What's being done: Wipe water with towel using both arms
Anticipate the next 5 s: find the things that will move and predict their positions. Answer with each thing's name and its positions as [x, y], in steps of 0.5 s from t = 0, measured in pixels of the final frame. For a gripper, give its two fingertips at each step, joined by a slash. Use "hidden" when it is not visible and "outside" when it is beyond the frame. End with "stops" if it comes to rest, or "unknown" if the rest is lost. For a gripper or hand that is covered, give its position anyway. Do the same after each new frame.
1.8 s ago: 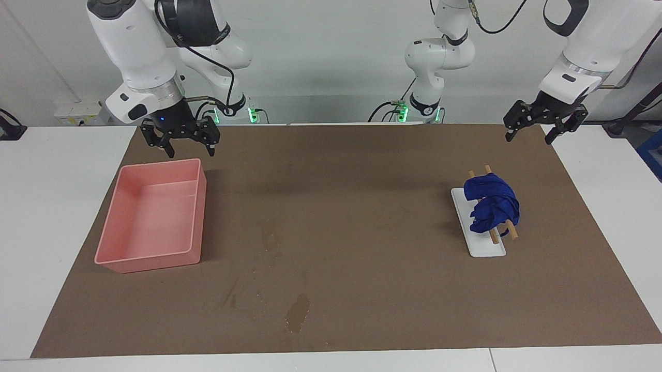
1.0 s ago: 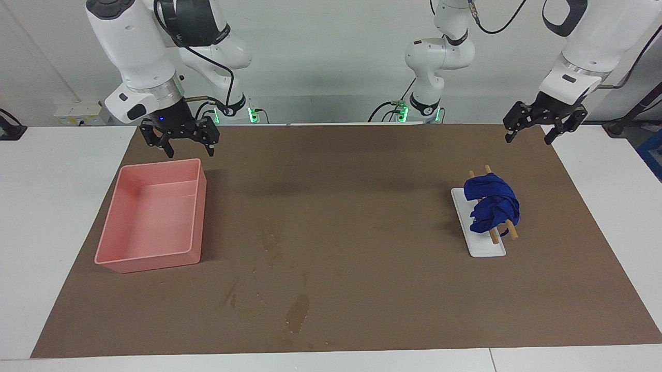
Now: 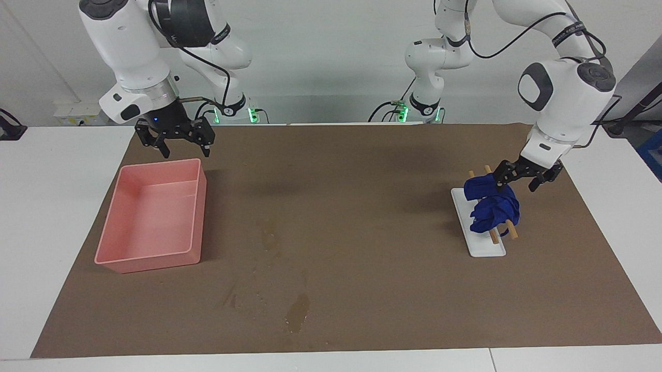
blue towel: [492, 203] [492, 203] [493, 203] [500, 199] [495, 186] [483, 178] [451, 177] [403, 171] [364, 164] [344, 159] [337, 156]
robot's left gripper: [501, 190]/[532, 189] [492, 199]/[519, 198] [502, 200]/[510, 200] [510, 192]/[513, 192] [509, 169]/[513, 169] [498, 169]/[501, 169] [463, 168]/[467, 169] [403, 161]/[406, 161] [366, 149]/[370, 150] [347, 144]/[350, 146] [339, 139]/[342, 141]
robot's right gripper: [169, 155]/[206, 154] [169, 155]/[206, 154] [169, 155]/[206, 154] [169, 155]/[206, 154] [169, 155]/[206, 154] [169, 155]/[206, 154] [169, 155]/[206, 154] [169, 155]/[206, 154] [164, 154]/[201, 153] [214, 150]/[243, 152] [268, 151]/[285, 159]

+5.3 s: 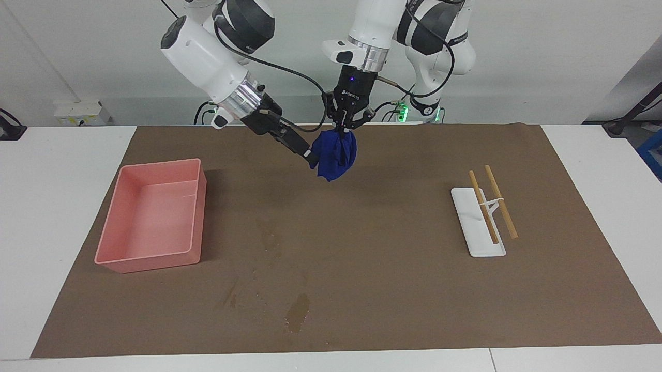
blue towel: [334, 154] [330, 155] [327, 154] [323, 151] [315, 156] [298, 165] [277, 187] [266, 210] [263, 228] [284, 248] [284, 238]
robot's left gripper: [337, 138]/[340, 139] [333, 138]/[336, 139] [327, 138]/[330, 140] [323, 138]/[326, 140] [318, 136]/[331, 143] [336, 137]/[368, 151] [411, 150]/[445, 156] [467, 155]/[502, 155] [471, 151]/[506, 152] [479, 146]/[515, 147] [485, 141]/[521, 141]
robot's right gripper: [298, 151]/[313, 161] [310, 152]/[324, 163] [317, 152]/[333, 163] [320, 159]/[325, 162] [316, 158]/[318, 159] [297, 162]/[300, 162] [265, 172]/[268, 172] [258, 212]/[262, 211] [252, 248]/[255, 246] [286, 261]/[289, 261] [282, 246]/[286, 246]

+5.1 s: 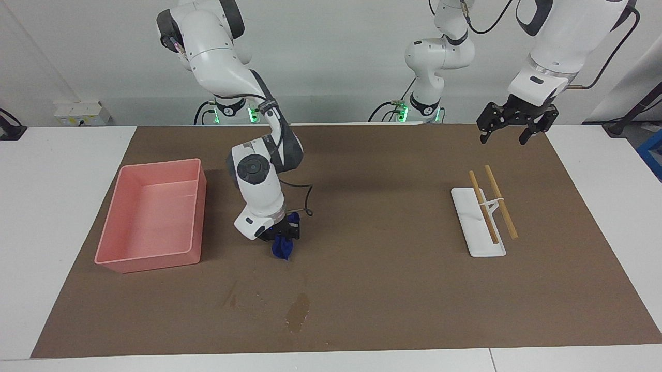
blue towel: [283, 237] [266, 220] [267, 220] [267, 226] [253, 233] [208, 213] [162, 196] [132, 194] [160, 209] [170, 218] [170, 218]
robot's right gripper: [279, 244]/[282, 244] [254, 227]/[257, 227] [259, 234]/[263, 234] [261, 245]/[264, 245] [243, 245]/[247, 244] [192, 216]/[197, 216] [129, 168]/[134, 167] [111, 184]/[116, 183] [119, 190]/[146, 184] [122, 183]/[161, 174] [147, 159]/[187, 154]

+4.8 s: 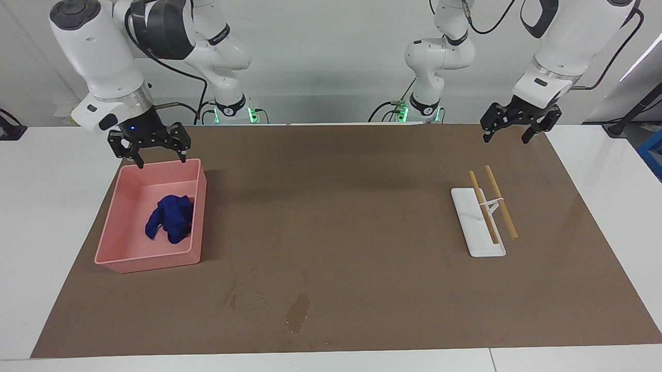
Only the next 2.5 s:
robot's right gripper: [143, 165]/[182, 160] [162, 153]/[201, 149] [191, 143]/[229, 140] [184, 142]/[222, 139] [177, 138]/[215, 136] [177, 137]/[215, 136]

